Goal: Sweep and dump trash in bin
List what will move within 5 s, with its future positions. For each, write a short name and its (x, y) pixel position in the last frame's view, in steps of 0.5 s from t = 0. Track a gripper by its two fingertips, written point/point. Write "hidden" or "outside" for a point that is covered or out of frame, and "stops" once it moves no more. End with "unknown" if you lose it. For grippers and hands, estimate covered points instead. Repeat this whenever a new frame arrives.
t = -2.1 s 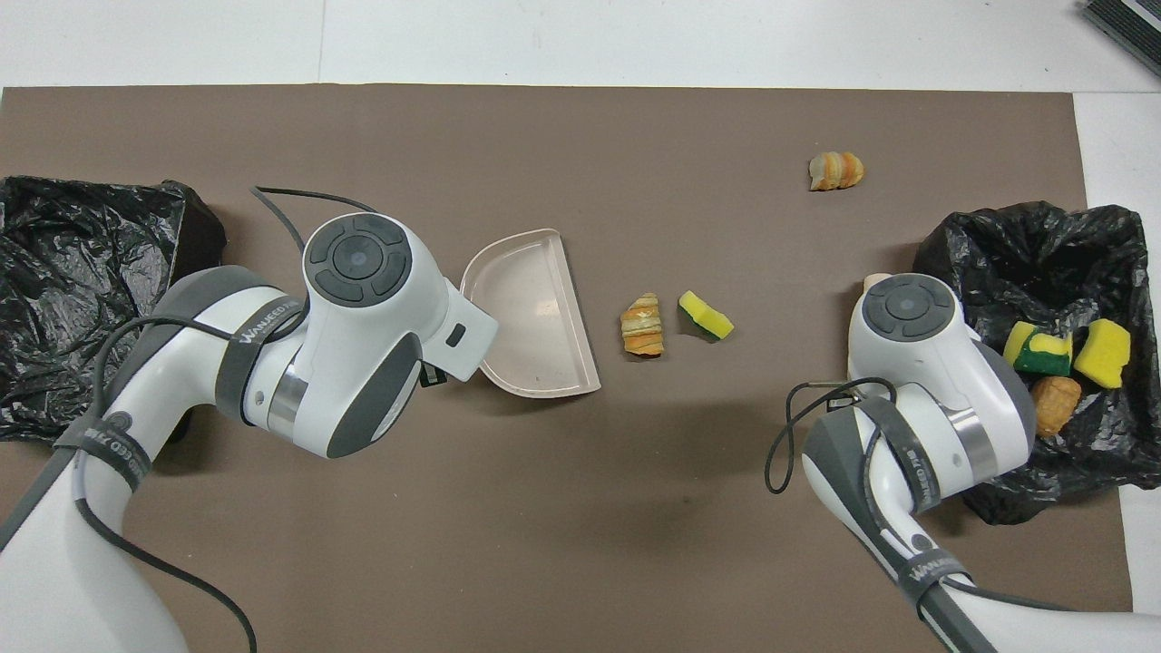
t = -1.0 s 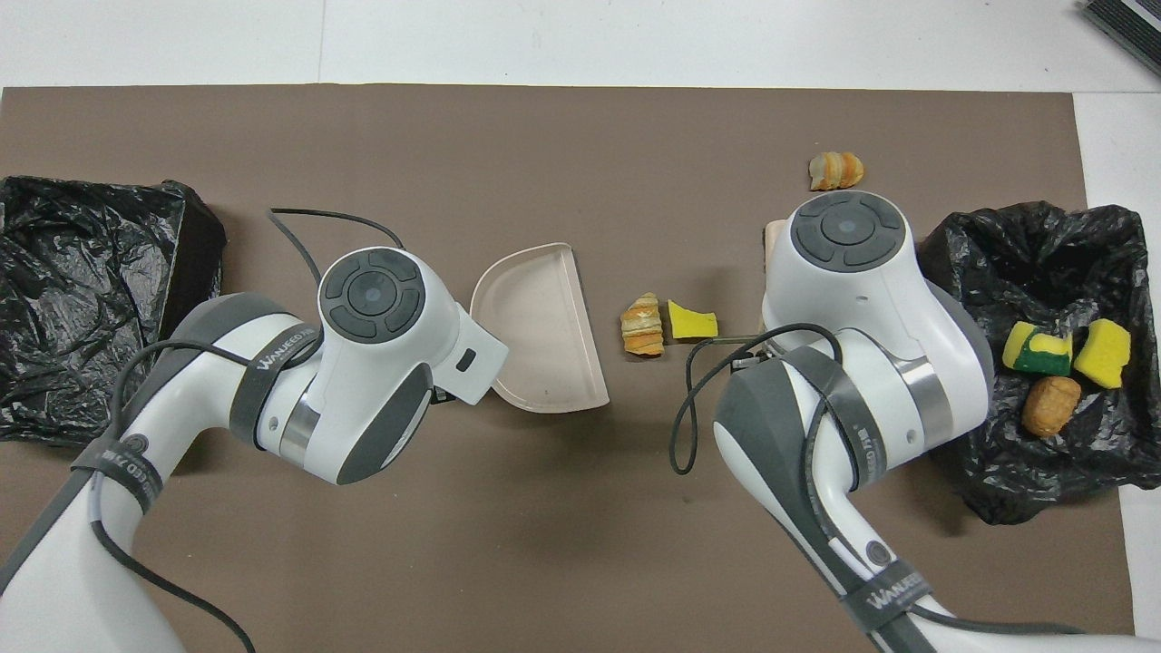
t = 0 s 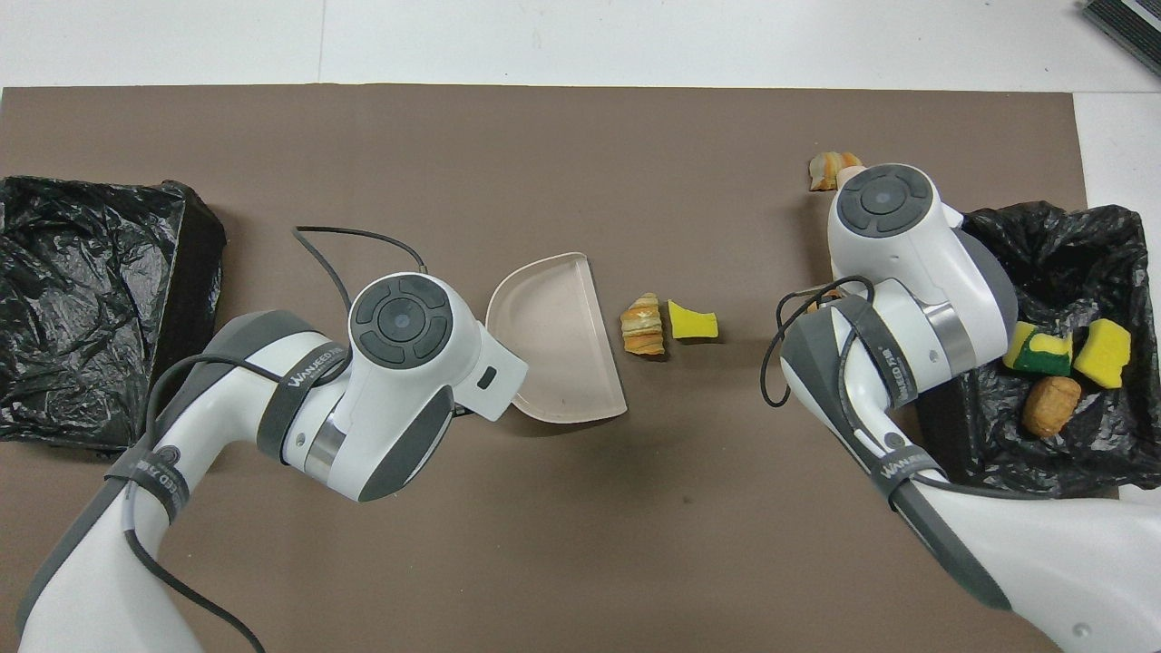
beige hand brush: (871, 265) (876, 228) (863, 217) (752, 269) (624, 346) (651, 348) (810, 312) (878, 356) (826, 370) (767, 361) (684, 363)
striped croissant piece: (642, 325) (642, 325) (642, 325) (642, 325) hidden (595, 385) stops
small croissant piece: (835, 170) (833, 170) (818, 176) (724, 216) hidden (615, 279) (615, 279) (615, 279) (615, 279) (615, 279) (582, 282)
striped croissant piece: (827, 316) hidden hidden hidden (827, 316) (827, 316) hidden (827, 316) (775, 316) (715, 314) (639, 320)
yellow sponge piece: (691, 321) (691, 321) (691, 321) (691, 321) hidden hidden (613, 345) (613, 345) (613, 345) (613, 345) (594, 339)
robot's right gripper: (902, 273)/(883, 278) (910, 248)/(892, 255) (840, 272)/(824, 281) (739, 329)/(724, 338) (629, 396)/(612, 402) (700, 383)/(681, 388) (827, 365)/(807, 366) (901, 412)/(882, 412) (836, 415)/(818, 417) (737, 386)/(720, 391) (660, 411)/(644, 418)

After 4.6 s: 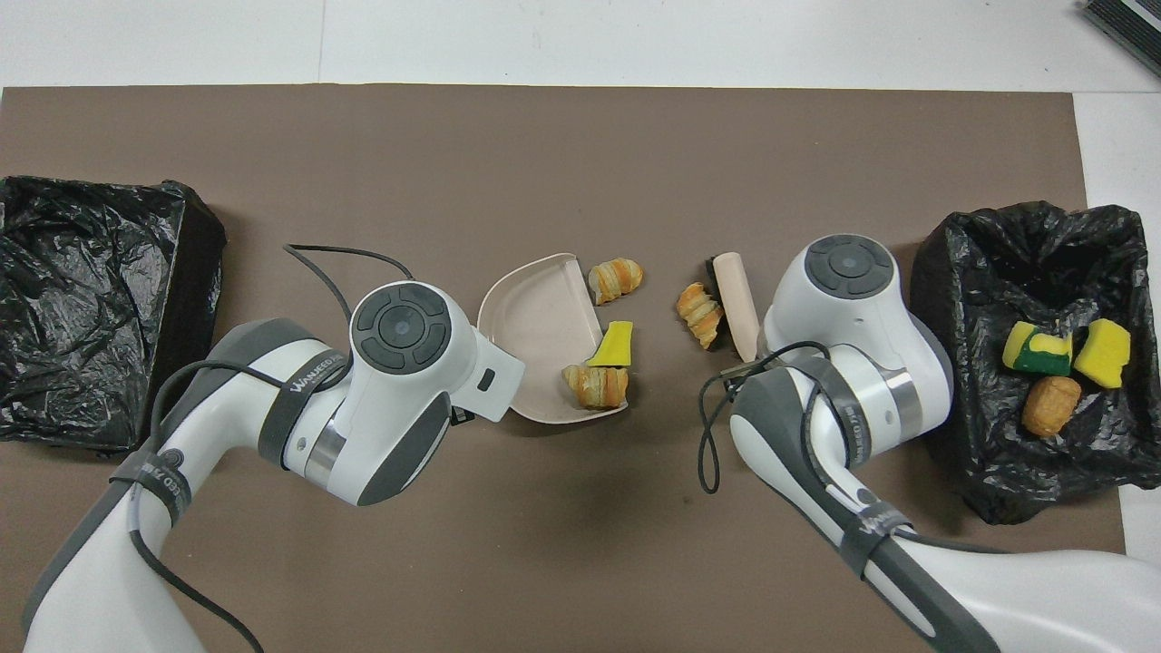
beige dustpan: (541, 348) (541, 348) (538, 347) (432, 309) (226, 272) (55, 264) (4, 267) hidden hidden (113, 275) (334, 241)
beige hand brush: (755, 357) (662, 365) (615, 385) (661, 361) (639, 385) (572, 445) (546, 472) (501, 521) (499, 522) hidden (499, 522)
striped croissant piece: (595, 385) (592, 386) (567, 391) (450, 367) (254, 339) (74, 332) (13, 334) (42, 341) (44, 341) (44, 341) hidden
small croissant piece: (615, 279) (572, 282) (536, 298) (438, 264) (243, 224) (61, 217) (0, 221) (91, 223) (94, 223) (94, 223) hidden
striped croissant piece: (700, 314) (620, 322) (559, 346) (443, 318) (244, 286) (63, 277) (2, 278) (96, 279) (101, 278) (102, 278) hidden
yellow sponge piece: (613, 345) (588, 337) (521, 338) (400, 305) (194, 272) hidden hidden (29, 283) (19, 302) hidden hidden
robot's left gripper: (456, 381)/(449, 360) (455, 381)/(449, 360) (448, 373)/(443, 352) (358, 325)/(356, 301) (110, 291)/(109, 263) outside outside outside outside (88, 332)/(66, 309) (361, 308)/(338, 298)
robot's right gripper: (720, 383)/(704, 389) (645, 421)/(629, 428) (654, 420)/(637, 427) (712, 393)/(694, 398) (678, 426)/(658, 430) (597, 498)/(577, 501) (533, 547)/(514, 549) (524, 566)/(492, 567) (550, 533)/(476, 532) (664, 437)/(580, 439) (840, 319)/(756, 335)

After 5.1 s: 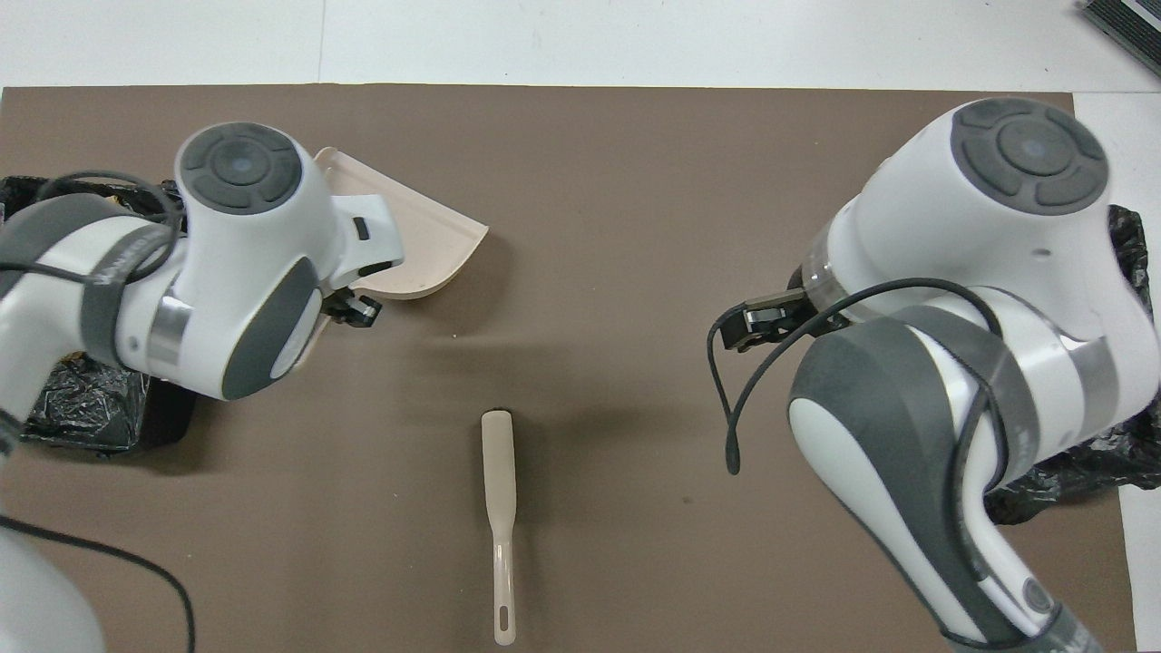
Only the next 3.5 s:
beige dustpan: (392, 232) (481, 208) (497, 214) stops
robot's left gripper: (405, 297)/(381, 289) (479, 274)/(456, 272) (507, 279)/(485, 279) (502, 264)/(434, 264) (316, 294)/(228, 283) (119, 320)/(7, 296) (80, 296)/outside (45, 314)/outside
robot's right gripper: (872, 305)/(788, 320) (964, 287)/(875, 294) (1036, 299)/(942, 301) (1099, 320)/(998, 318) (1121, 337)/(1018, 332) stops

